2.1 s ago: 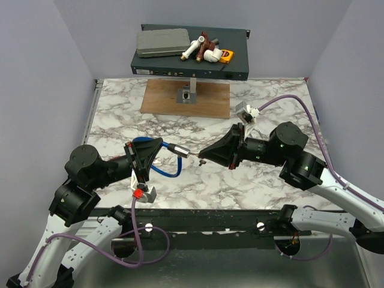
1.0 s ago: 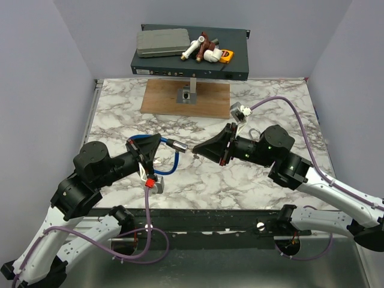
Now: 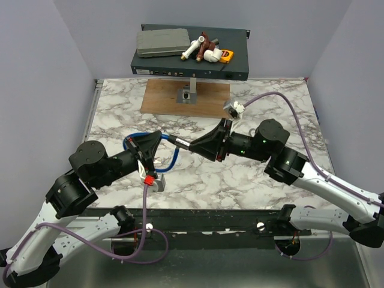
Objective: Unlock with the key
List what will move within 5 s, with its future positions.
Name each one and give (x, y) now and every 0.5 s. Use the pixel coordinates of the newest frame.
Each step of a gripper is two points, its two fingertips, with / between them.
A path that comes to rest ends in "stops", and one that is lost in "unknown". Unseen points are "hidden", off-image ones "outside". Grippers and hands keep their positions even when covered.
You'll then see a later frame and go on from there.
blue cable lock: (156, 152) (164, 165) (170, 156) (172, 150) (173, 150) (180, 157) (179, 161) (176, 162) (168, 165) (164, 169) (163, 173)
small silver keys on ring: hidden (202, 163) (204, 140) (201, 126) (200, 125) (200, 136) (196, 142) (195, 142) (189, 149) (186, 157) (187, 161)
robot's left gripper: (163, 135)/(164, 137) (169, 148)/(169, 149) (169, 134)/(169, 135) (168, 128)/(169, 129) (168, 130)/(174, 144) (166, 127)/(174, 155) (180, 146)/(178, 170) (182, 151)/(182, 155) (173, 155)/(173, 159) (170, 163)/(171, 168) (170, 165)/(171, 170)
robot's right gripper: (189, 146)/(190, 143) (207, 143)/(216, 124) (207, 157)/(216, 140) (190, 157)/(197, 142) (194, 148)/(194, 147) (197, 158)/(197, 158) (196, 162)/(196, 161) (194, 163)/(194, 162) (197, 160)/(199, 148) (188, 155)/(190, 143) (185, 156)/(187, 147)

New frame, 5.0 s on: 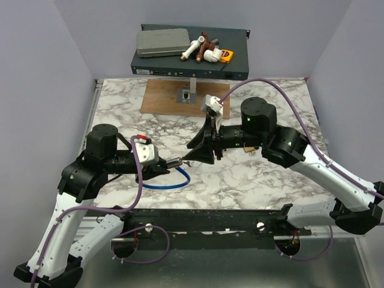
blue cable lock: (163, 173) (163, 173) (160, 171) (155, 163) (158, 156) (169, 153) (182, 153) (196, 160) (197, 164) (200, 168) (200, 168)
small silver keys on ring: (187, 161) (187, 162) (186, 162) (185, 162) (188, 157) (199, 158) (216, 162) (231, 163) (238, 180) (246, 202) (246, 202)
robot's left gripper: (170, 165)/(171, 170) (171, 165)/(171, 170) (169, 165)/(170, 170) (166, 157)/(166, 162) (168, 145)/(168, 149) (183, 152)/(183, 156) (204, 159)/(203, 164) (219, 162)/(219, 165) (213, 147)/(217, 166) (184, 116)/(196, 133) (123, 134)/(142, 142)
robot's right gripper: (185, 157)/(186, 147) (183, 158)/(184, 154) (181, 158)/(181, 158) (179, 158)/(179, 158) (182, 151)/(182, 151) (189, 152)/(196, 143) (227, 129)/(242, 118) (235, 127)/(255, 122) (239, 125)/(261, 122) (227, 124)/(249, 121) (228, 129)/(250, 131)

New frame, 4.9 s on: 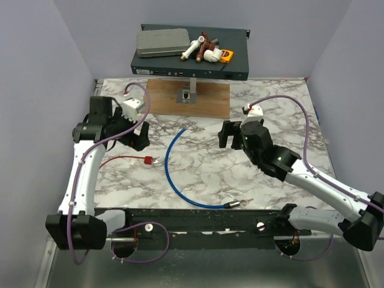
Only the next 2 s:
robot's left gripper: (133, 132)/(151, 143) (116, 134)/(135, 137) (119, 125)/(138, 129) (129, 134)/(149, 139) (120, 126)/(141, 128)
robot's right gripper: (221, 132)/(243, 131) (260, 129)/(279, 137) (268, 131)/(287, 138) (262, 132)/(281, 137) (262, 130)/(281, 134)

